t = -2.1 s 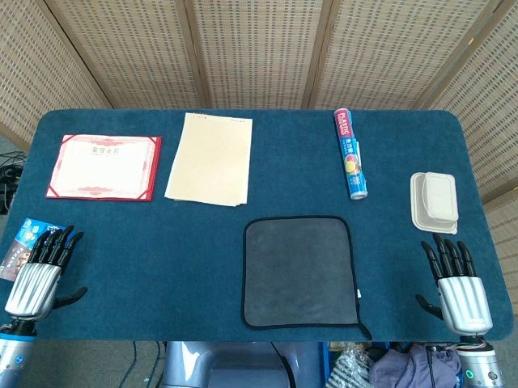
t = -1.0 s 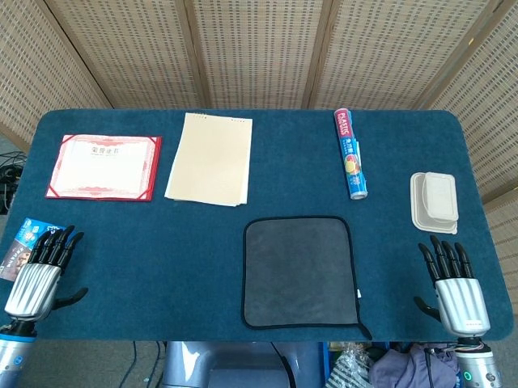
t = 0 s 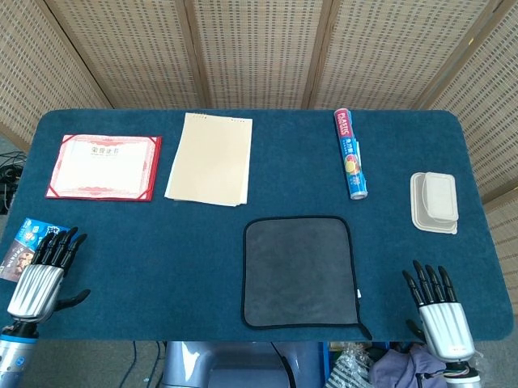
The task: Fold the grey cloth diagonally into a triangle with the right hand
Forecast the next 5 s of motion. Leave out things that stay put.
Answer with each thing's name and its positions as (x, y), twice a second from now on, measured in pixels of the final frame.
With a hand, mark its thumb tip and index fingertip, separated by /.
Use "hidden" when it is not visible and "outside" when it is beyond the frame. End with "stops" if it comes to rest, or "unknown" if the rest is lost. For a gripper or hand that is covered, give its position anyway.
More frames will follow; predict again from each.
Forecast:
right hand: (408, 321)/(403, 272) (394, 339)/(386, 290) (370, 338)/(361, 292) (361, 330)/(352, 287) (359, 332)/(346, 287) (355, 327)/(344, 284) (353, 325)/(343, 282) (354, 323)/(345, 284) (355, 318)/(346, 289) (355, 311)/(351, 297) (355, 309)/(351, 297)

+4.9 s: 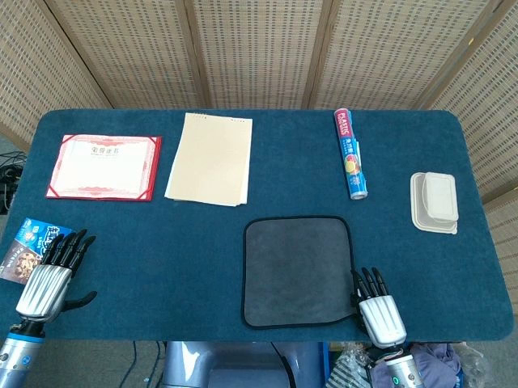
grey cloth with green underside: (299, 272) (299, 272) (299, 272) (298, 271) (297, 270) (295, 267) (292, 264) (289, 262) (287, 260) stops
right hand: (355, 310)/(351, 297) (355, 309)/(351, 297) (354, 308)/(350, 296) (351, 306)/(347, 293) (343, 296)/(338, 282) (330, 280)/(326, 265) (317, 263)/(313, 248) (301, 255)/(297, 240) (287, 250)/(282, 236) (275, 249)/(270, 234) (275, 238)/(270, 226)

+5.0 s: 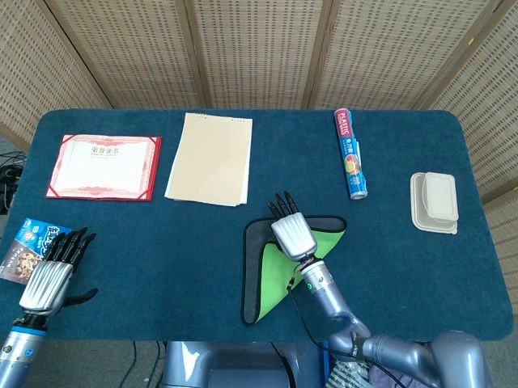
right hand: (275, 238)/(270, 226) (275, 235)/(271, 223) (272, 232)/(268, 220) (270, 231)/(266, 219) (269, 231)/(265, 219) (267, 230)/(263, 218) (266, 230)/(262, 217) (266, 230)/(262, 217) (266, 230)/(260, 214) (266, 230)/(258, 207) (275, 226)/(267, 201)

